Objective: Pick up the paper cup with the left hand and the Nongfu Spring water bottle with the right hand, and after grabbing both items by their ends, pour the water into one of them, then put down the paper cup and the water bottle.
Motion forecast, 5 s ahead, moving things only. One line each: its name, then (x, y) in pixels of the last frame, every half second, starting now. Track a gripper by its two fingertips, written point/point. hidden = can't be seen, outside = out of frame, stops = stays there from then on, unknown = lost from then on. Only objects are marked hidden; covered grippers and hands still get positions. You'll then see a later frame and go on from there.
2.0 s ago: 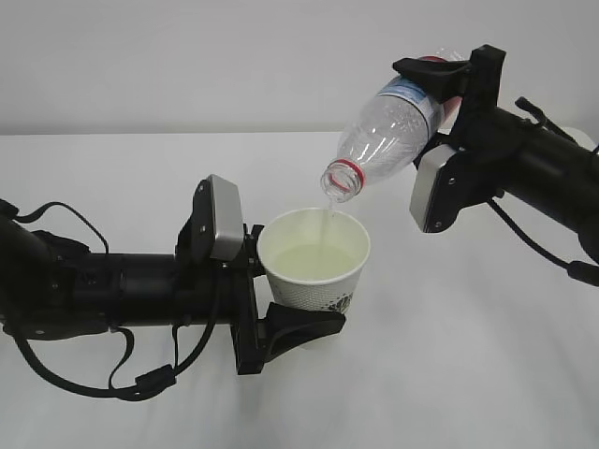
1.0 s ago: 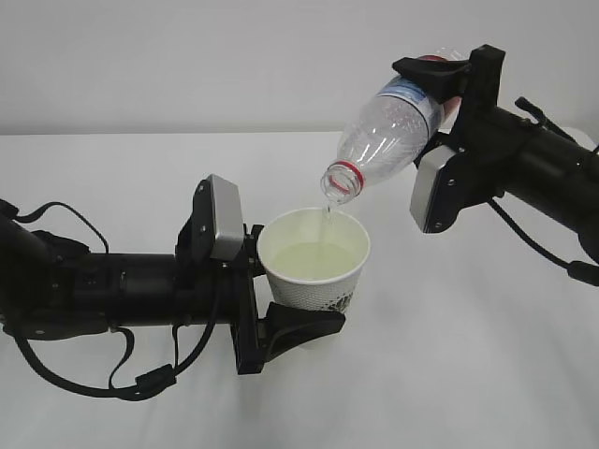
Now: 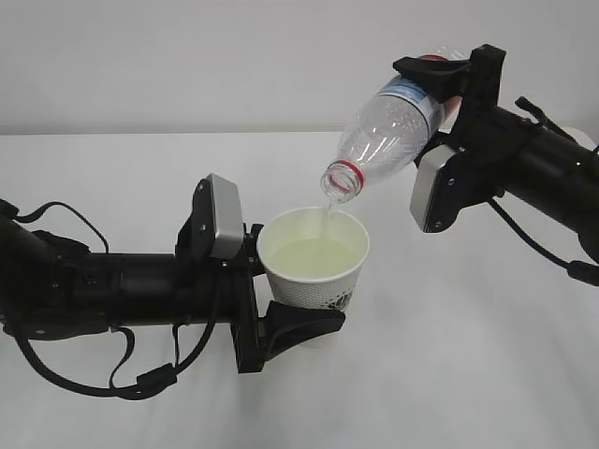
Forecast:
clear water bottle with red label: (396, 123) (399, 119) (402, 114) (409, 103) (419, 94) (439, 85) (458, 77) (477, 74) (497, 71) (511, 76) (513, 95)
robot's right gripper: (395, 117)/(405, 68) (396, 116)/(407, 67) (394, 116)/(411, 65) (397, 113)/(419, 62) (402, 109)/(431, 59) (413, 101)/(450, 56) (426, 101)/(469, 62) (442, 102)/(488, 70) (453, 96)/(502, 72) (468, 100)/(518, 85) (468, 127)/(516, 117)

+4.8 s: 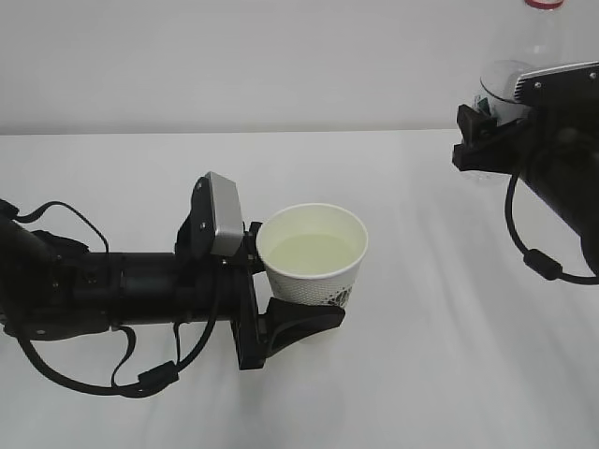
white paper cup: (313, 270) (313, 270) (313, 270) (313, 270) (313, 270) (313, 270) (313, 270) (312, 270) (311, 266) (308, 256) (302, 243)
clear water bottle with red label: (514, 90) (512, 107) (506, 133) (501, 155) (495, 172) (491, 174) (486, 174) stops
robot's left gripper: (319, 261)/(336, 310) (319, 261)/(336, 310) (319, 261)/(336, 310) (319, 261)/(336, 310) (319, 261)/(336, 310) (318, 260)/(336, 310) (318, 260)/(336, 310) (318, 260)/(336, 310) (318, 259)/(336, 307) (314, 250)/(335, 295) (308, 237)/(332, 278)
robot's right gripper: (467, 116)/(516, 106) (467, 137)/(514, 128) (462, 162)/(507, 155) (459, 181)/(503, 175) (456, 197)/(499, 191) (447, 196)/(493, 189) (442, 195)/(493, 186) (451, 206)/(504, 199) (466, 211)/(521, 203) (486, 236)/(545, 227) (496, 238)/(556, 229)

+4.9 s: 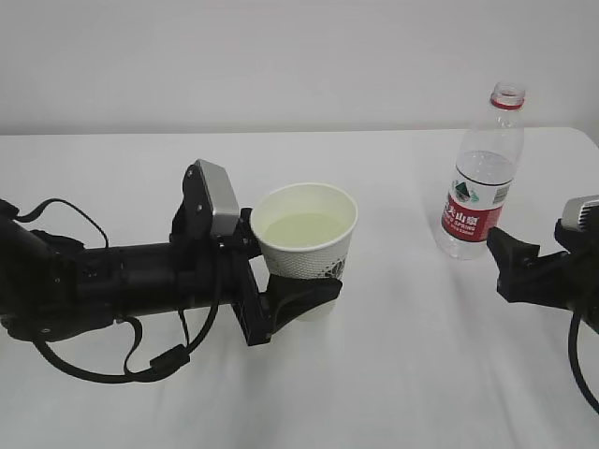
white paper cup: (305, 248) (291, 226) (276, 204) (253, 189) (219, 174) (182, 163) (147, 155) (113, 147) (92, 146) (77, 149) (83, 166)
robot's left gripper: (310, 241)/(333, 284) (297, 221)/(324, 259) (276, 200)/(309, 230) (253, 190)/(290, 213) (219, 177)/(258, 194) (180, 167)/(219, 180) (142, 160)/(183, 170) (111, 155)/(154, 163) (79, 152)/(124, 157) (71, 157)/(117, 161) (77, 179)/(121, 183)

